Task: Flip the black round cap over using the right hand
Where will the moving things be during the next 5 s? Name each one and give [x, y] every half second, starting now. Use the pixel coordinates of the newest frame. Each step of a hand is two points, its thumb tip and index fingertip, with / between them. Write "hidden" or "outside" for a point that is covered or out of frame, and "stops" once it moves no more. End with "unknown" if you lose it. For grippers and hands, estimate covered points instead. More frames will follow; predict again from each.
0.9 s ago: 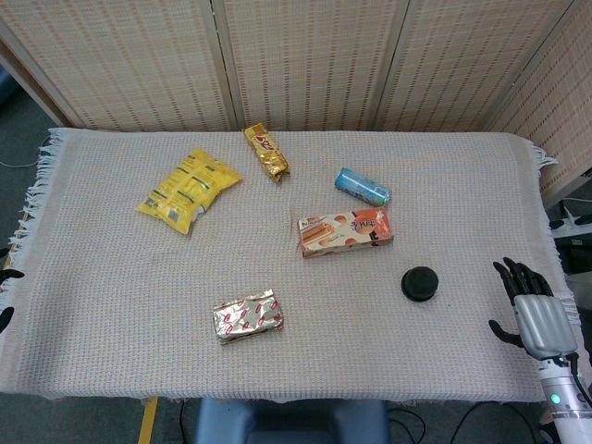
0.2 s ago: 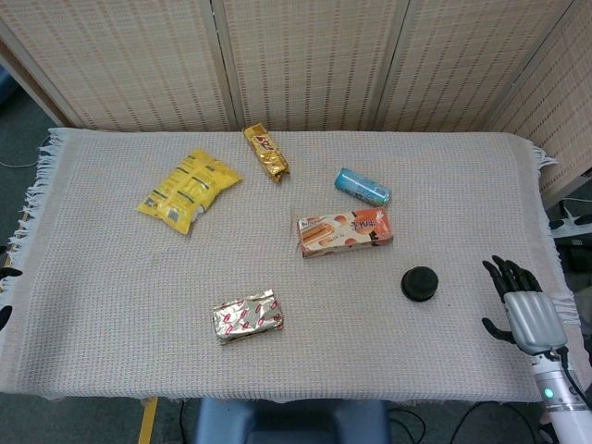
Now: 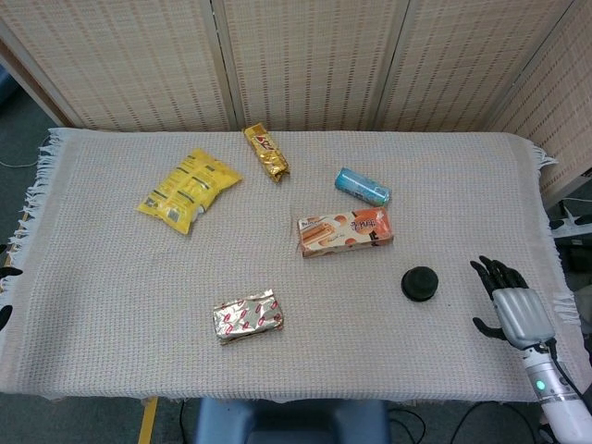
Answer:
black round cap: [421, 282] [421, 282] [421, 282] [420, 282] [424, 280] [422, 270] [431, 258] [455, 264] [437, 260] [431, 273] [429, 280]
black round dice tray: [418, 286] [418, 286] [418, 286] [417, 285] [421, 282] [423, 271] [433, 259] [455, 266] [442, 262] [431, 275] [427, 282]
right robot hand: [474, 319]/[471, 262] [449, 308]/[441, 253] [429, 306]/[420, 254] [425, 302]/[417, 261] [427, 298]/[421, 261] [427, 290]/[420, 250] [435, 279]/[431, 238] [458, 284]/[457, 245] [441, 283]/[436, 241] [435, 293]/[429, 254] [434, 298]/[428, 261]

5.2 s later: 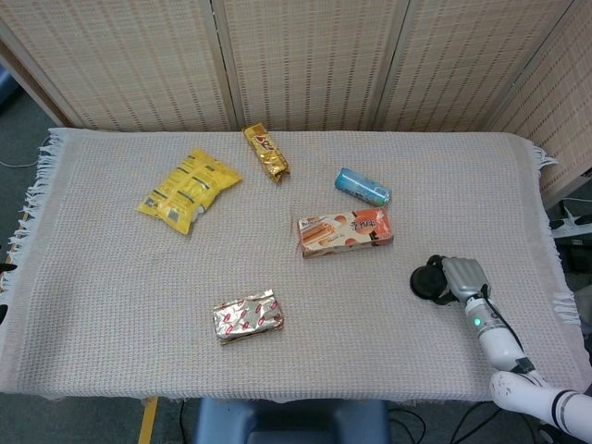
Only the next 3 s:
black round cap: [428, 281] [430, 281] [431, 280] [431, 281] [429, 280] [426, 277] [478, 288]
right robot hand: [433, 299]/[427, 263] [436, 300]/[430, 256] [437, 299]/[430, 251] [435, 298]/[428, 257] [434, 297]/[426, 261] [434, 294]/[425, 257] [481, 304]/[478, 270]

